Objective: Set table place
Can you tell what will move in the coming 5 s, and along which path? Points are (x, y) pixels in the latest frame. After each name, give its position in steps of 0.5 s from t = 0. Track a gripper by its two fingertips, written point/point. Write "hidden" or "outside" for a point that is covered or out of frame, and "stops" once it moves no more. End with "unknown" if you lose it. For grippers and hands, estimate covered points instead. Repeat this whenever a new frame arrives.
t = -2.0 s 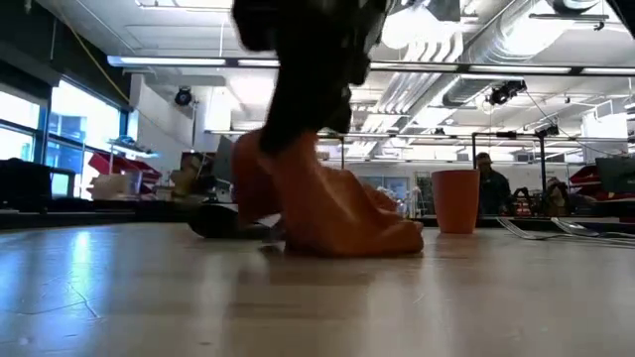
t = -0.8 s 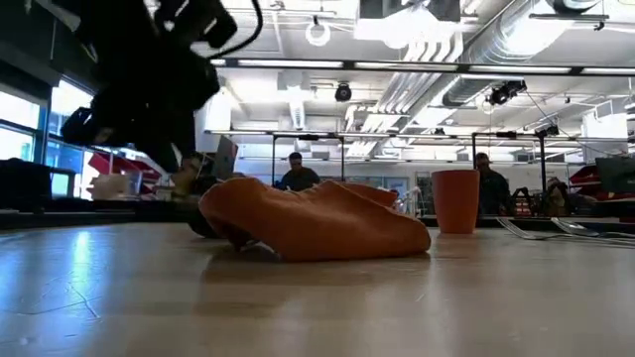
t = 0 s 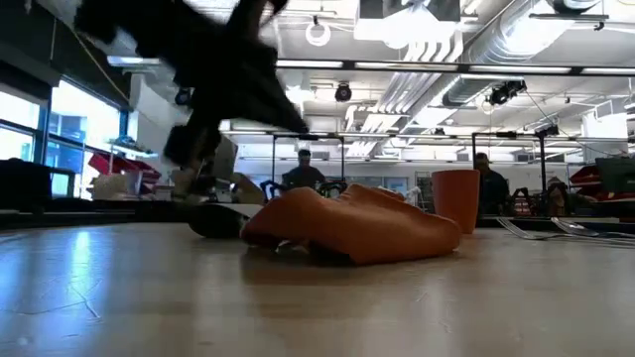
orange cloth napkin: (353, 226) (353, 226) (361, 228) (365, 229) (365, 229) (368, 230) (361, 210) (347, 174) (333, 139) (338, 143) (329, 108)
left gripper: (298, 133)/(310, 131) (266, 143)/(277, 140) (273, 186)/(289, 184) (302, 177)/(316, 175) (319, 179)/(332, 176) (312, 213)/(326, 208) (312, 168)/(324, 164) (316, 84)/(326, 82) (319, 0)/(327, 0) (324, 13)/(333, 11) (319, 0)/(327, 0)
right gripper: outside outside outside outside outside outside outside outside outside (420, 65)/(431, 74) (413, 139)/(429, 154)

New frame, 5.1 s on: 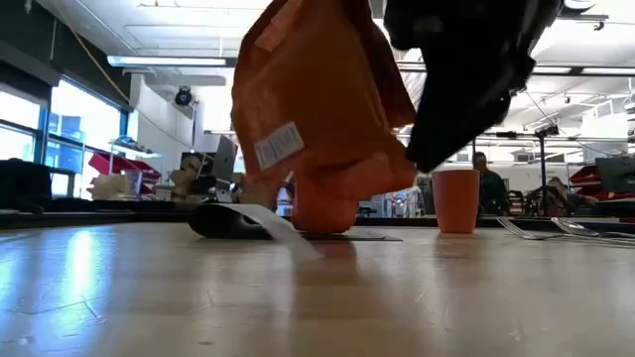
orange cloth napkin: (319, 107) (306, 99) (314, 104) (309, 104) (311, 108) (300, 123) (346, 165) (371, 181) (344, 150) (317, 119) (198, 167)
left gripper: (316, 0)/(323, 0) (306, 0)/(314, 0) (304, 0)/(312, 0) (304, 0)/(312, 0) (302, 0)/(310, 0) (283, 0)/(292, 0) (209, 73)/(221, 73) (157, 127)/(172, 127) outside outside outside
right gripper: (407, 157)/(425, 173) (471, 116)/(482, 122) (383, 23)/(393, 34) (359, 1)/(369, 11) (355, 17)/(362, 31) (306, 6)/(314, 15) (406, 52)/(417, 56) (495, 81)/(509, 82) (507, 59)/(523, 60) (520, 38)/(536, 38) (551, 110)/(563, 110)

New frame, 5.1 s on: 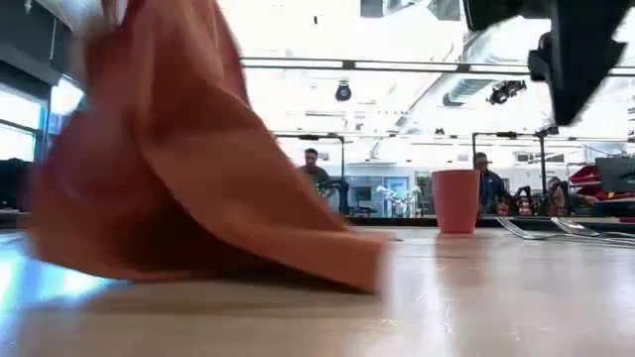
orange cloth napkin: (174, 177) (169, 162) (169, 163) (174, 150) (181, 134) (206, 120) (213, 149) (130, 195) (123, 201) (121, 207) (119, 213)
right gripper: (557, 124)/(569, 125) (463, 65)/(471, 69) (356, 89)/(363, 111) outside outside outside outside outside (311, 69)/(320, 96) (226, 80)/(236, 99) (141, 91)/(151, 101)

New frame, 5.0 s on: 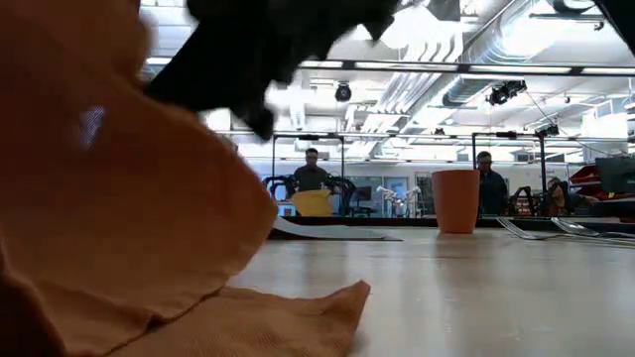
orange cloth napkin: (119, 213) (113, 203) (303, 203) (314, 253) (342, 263) (324, 245) (319, 211) (279, 247) (280, 251) stops
left gripper: outside outside (333, 51)/(344, 42) (290, 95)/(299, 93) (66, 146)/(88, 154) (62, 208)/(82, 210) (41, 188)/(56, 188) (55, 151)/(65, 151) outside outside outside
right gripper: (137, 91)/(147, 101) outside (441, 65)/(450, 62) (530, 78)/(543, 77) (515, 126)/(529, 127) (545, 88)/(559, 86) (552, 55)/(566, 54) (503, 90)/(516, 91) (459, 110)/(470, 112) (415, 130)/(424, 133) (450, 151)/(487, 152)

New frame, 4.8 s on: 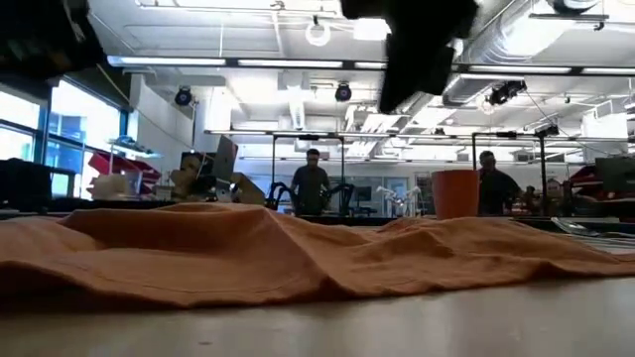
orange cloth napkin: (283, 255) (283, 255) (283, 255) (287, 182) (304, 160) (322, 149) (283, 131) (279, 124) (278, 129) (290, 195) (298, 238)
left gripper: outside outside outside (159, 89)/(184, 74) (163, 138)/(213, 131) (65, 198)/(89, 196) (36, 46)/(48, 46) outside outside outside outside
right gripper: (379, 111)/(388, 114) (538, 201)/(610, 198) (507, 261)/(538, 259) (349, 106)/(363, 107) (305, 30)/(315, 33) (339, 6)/(350, 8) (388, 7)/(400, 8) outside (508, 27)/(522, 28) (569, 125)/(585, 125) (633, 213)/(633, 210)

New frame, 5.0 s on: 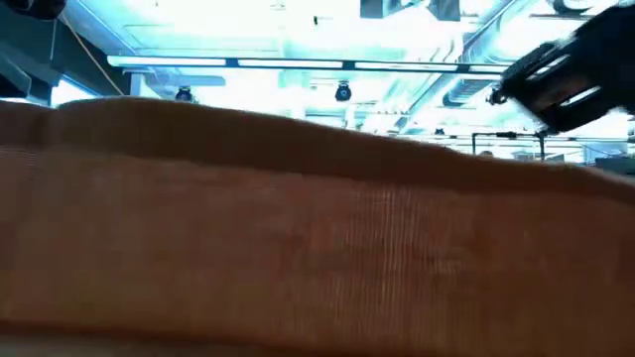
orange cloth napkin: (298, 238) (288, 268) (305, 176) (309, 117) (300, 97) (296, 91) (293, 118) (305, 230) (312, 256) (310, 266) (308, 276)
left gripper: outside outside outside outside outside outside (76, 10)/(87, 10) (15, 149)/(17, 149) outside outside (119, 113)/(131, 112)
right gripper: (633, 213)/(633, 210) (633, 268)/(633, 264) outside outside outside outside (494, 59)/(506, 64) (607, 190)/(609, 189) (605, 176)/(633, 171) (612, 156)/(633, 147) (633, 89)/(633, 77)

